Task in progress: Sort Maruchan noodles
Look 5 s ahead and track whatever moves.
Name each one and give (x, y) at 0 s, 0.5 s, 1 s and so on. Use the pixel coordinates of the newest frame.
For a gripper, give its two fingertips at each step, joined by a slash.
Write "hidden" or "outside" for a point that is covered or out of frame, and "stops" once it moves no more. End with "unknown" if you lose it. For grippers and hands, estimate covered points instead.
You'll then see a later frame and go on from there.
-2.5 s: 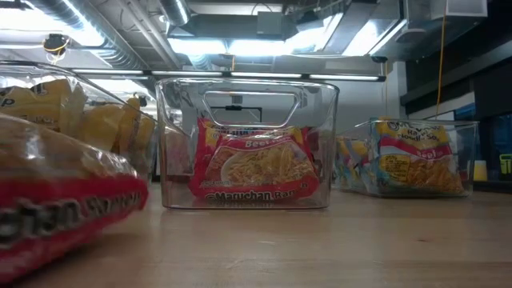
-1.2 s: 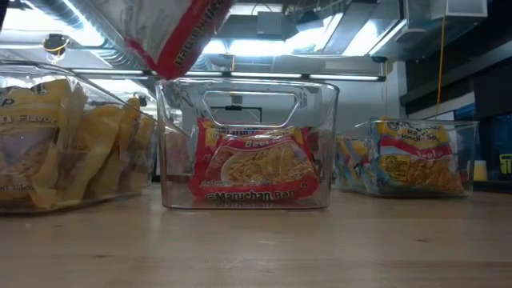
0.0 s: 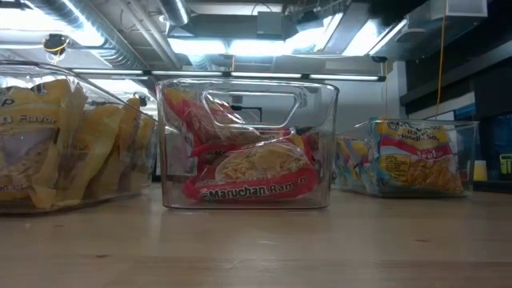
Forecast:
red beef ramen packet: (218, 132) (218, 132) (218, 132) (217, 130) (216, 128) (216, 130) (216, 130) (214, 129) (218, 126) (232, 115) (239, 108)
robot's left gripper: outside outside (84, 23)/(84, 23) (90, 26)/(90, 26) (89, 27)/(89, 26) (90, 27)/(90, 26) (90, 26)/(90, 26) (88, 28)/(88, 28) (87, 29)/(87, 29) (84, 31)/(84, 31) (84, 32)/(84, 32)
robot's right gripper: (375, 16)/(385, 25) (291, 96)/(300, 95) (228, 91)/(233, 98) (224, 109)/(227, 115) (230, 82)/(230, 82) (226, 63)/(227, 65) (216, 93)/(219, 101) (218, 102)/(219, 103) (229, 84)/(229, 84) (270, 58)/(270, 58) (290, 22)/(290, 22)

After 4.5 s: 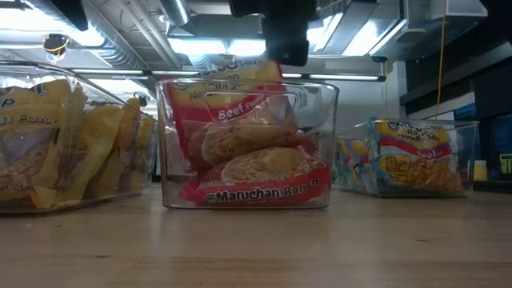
red beef ramen packet: (232, 115) (239, 108) (245, 106) (250, 126) (249, 131) (243, 137) (260, 139) (278, 137) (278, 137) (285, 139) (305, 144)
red beef ramen packet: (257, 174) (257, 174) (256, 174) (253, 178) (251, 179) (247, 178) (265, 178) (280, 178) (280, 178) (286, 179) (302, 181)
clear bin of red packets: (247, 143) (247, 143) (247, 143) (247, 143) (246, 143) (246, 143) (269, 143) (286, 142) (286, 142) (290, 142) (304, 142)
robot's left gripper: (84, 31)/(84, 31) (84, 32)/(84, 32) (83, 33)/(83, 32) (83, 33)/(83, 33) (84, 33)/(84, 33) (91, 38)/(91, 38) (93, 38)/(93, 38) stops
robot's right gripper: (270, 58)/(270, 58) (290, 22)/(290, 22) (292, 43)/(292, 43) (299, 90)/(299, 90) (309, 110)/(309, 110) (315, 115)/(315, 118) (336, 122)/(335, 129) (310, 52)/(312, 67) (268, 70)/(271, 83) (278, 96)/(281, 110) (287, 127)/(290, 138)

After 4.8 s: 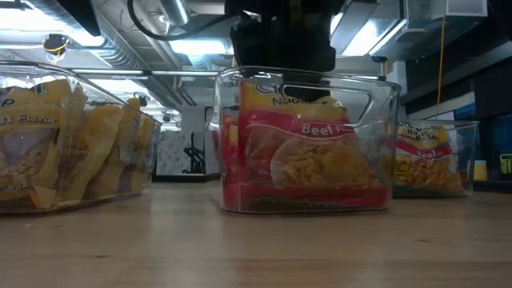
robot's left gripper: (97, 37)/(97, 37) (97, 37)/(97, 37) (87, 34)/(87, 34) (90, 32)/(90, 32) (90, 32)/(90, 32) (90, 32)/(90, 32) (91, 32)/(90, 32) (91, 32)/(91, 32) (149, 12)/(149, 12) (117, 13)/(117, 13) (112, 61)/(112, 61)
robot's right gripper: (293, 123)/(296, 135) (291, 93)/(294, 107) (375, 64)/(368, 77) (361, 4)/(350, 17) (440, 40)/(423, 57) (450, 42)/(432, 52) (408, 46)/(400, 54) (404, 68)/(397, 75) (405, 73)/(398, 79) stops

